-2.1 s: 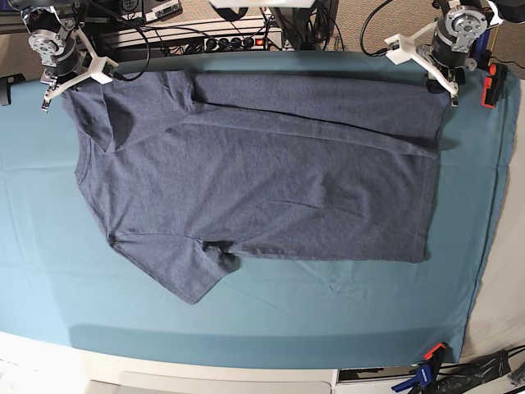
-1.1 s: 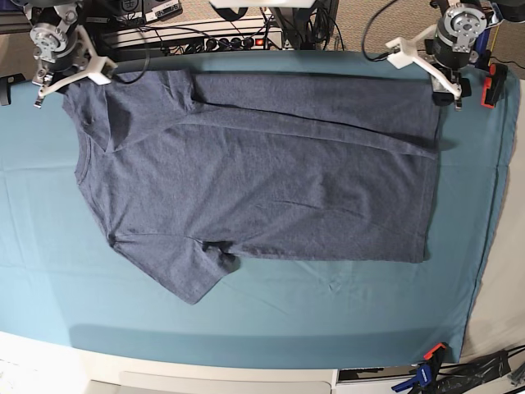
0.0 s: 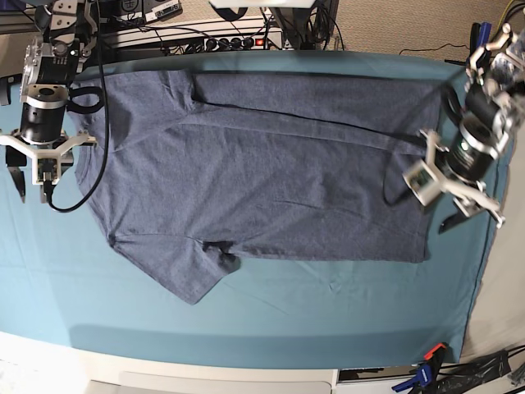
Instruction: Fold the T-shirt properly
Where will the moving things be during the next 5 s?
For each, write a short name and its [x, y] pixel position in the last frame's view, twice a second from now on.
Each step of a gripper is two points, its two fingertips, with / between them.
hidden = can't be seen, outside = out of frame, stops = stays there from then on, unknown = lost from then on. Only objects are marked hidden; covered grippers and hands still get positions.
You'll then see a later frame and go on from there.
robot's left gripper: [440, 232]/[425, 213] [459, 255]/[443, 238] [465, 257]/[449, 241] [474, 271]/[457, 259] [466, 320]/[449, 316] [440, 328]/[427, 332] [474, 289]/[462, 295] [485, 285]/[473, 291] stops
robot's right gripper: [41, 191]/[23, 191] [39, 200]/[23, 202] [22, 214]/[9, 210] [48, 240]/[36, 235] [50, 301]/[42, 293] [131, 301]/[124, 293] [118, 253]/[106, 253] [108, 252]/[93, 254] [115, 250]/[98, 254] [136, 259]/[118, 263] [143, 248]/[126, 252]

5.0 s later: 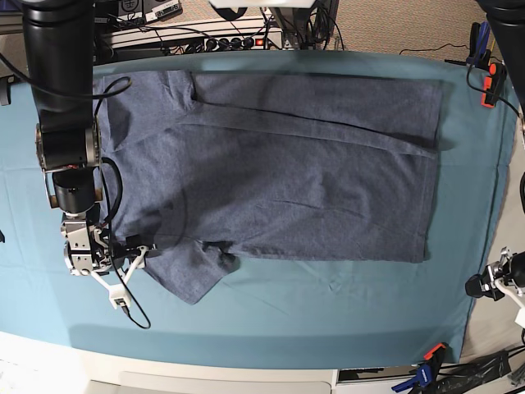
robot's left gripper: [481, 286]/[470, 291] [482, 287]/[470, 292] [473, 271]/[461, 276] [425, 258]/[412, 261] [437, 251]/[422, 253] [437, 247]/[422, 249] [424, 250]/[410, 252] [416, 250]/[408, 251] [411, 250]/[406, 251] [408, 260]/[407, 260] [408, 261]/[407, 261]
robot's right gripper: [143, 248]/[125, 252] [142, 248]/[132, 251] stops

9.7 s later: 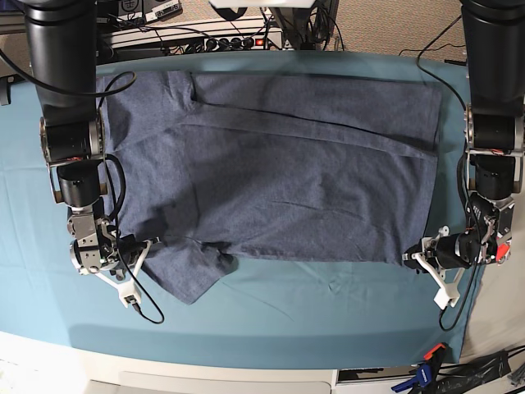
blue-grey T-shirt: [253, 171] [253, 170] [253, 170] [253, 167] [253, 158] [255, 146] [254, 135] stops
robot's left gripper: [408, 262]/[407, 262] [406, 261]/[405, 261] [415, 258]/[414, 258] [426, 259]/[425, 259] [432, 235]/[432, 235] [441, 213]/[441, 214] [450, 187]/[450, 187] [453, 169]/[452, 169] [449, 162]/[449, 162] [443, 163]/[442, 163] [440, 163]/[440, 163]
robot's right gripper: [136, 247]/[135, 247] [126, 258]/[125, 258] [133, 238]/[133, 239] [119, 219]/[118, 219] [125, 197]/[124, 197] [103, 173]/[102, 174] [95, 158]/[94, 159] [84, 146]/[84, 146] [82, 139]/[82, 139] [125, 160]/[104, 164] [174, 166]/[155, 164]

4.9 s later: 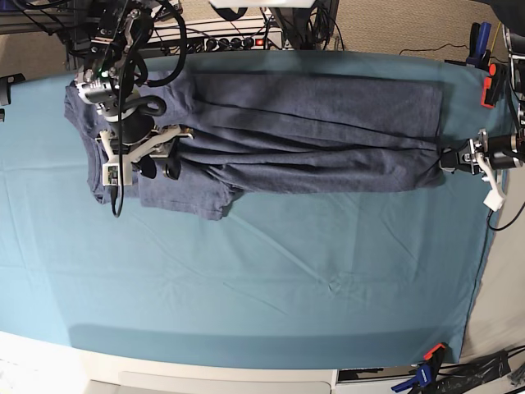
blue-grey T-shirt: [253, 136] [253, 136] [253, 136] [253, 135] [253, 134] [254, 132] [254, 129] stops
robot's left gripper: [440, 163]/[440, 163] [440, 163]/[440, 163] [440, 163]/[440, 163] [440, 163]/[440, 163] [440, 163]/[440, 163] [443, 166]/[442, 166] [443, 169]/[443, 169] [435, 176]/[434, 175] [430, 151]/[429, 150] stops
robot's right gripper: [179, 167]/[158, 167] [113, 171]/[98, 162] [172, 179]/[157, 172] [175, 174]/[171, 173] [151, 166]/[151, 166] [134, 150]/[133, 150] [134, 143]/[133, 143] [116, 144]/[116, 144] [116, 136]/[115, 136] [119, 121]/[118, 121] [118, 119]/[112, 120]

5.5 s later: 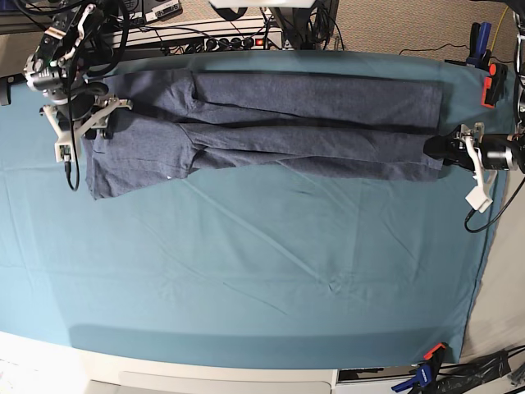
robot's left gripper: [436, 158]/[427, 153] [447, 158]/[435, 151] [452, 154]/[438, 147] [453, 155]/[438, 149] [453, 151]/[440, 149] [456, 146]/[445, 146] [449, 141]/[437, 138] [437, 133]/[425, 126] [418, 138]/[407, 133] [422, 141]/[410, 135] [428, 157]/[416, 151]
robot's right gripper: [114, 126]/[99, 126] [101, 152]/[86, 153] [99, 163]/[83, 164] stops

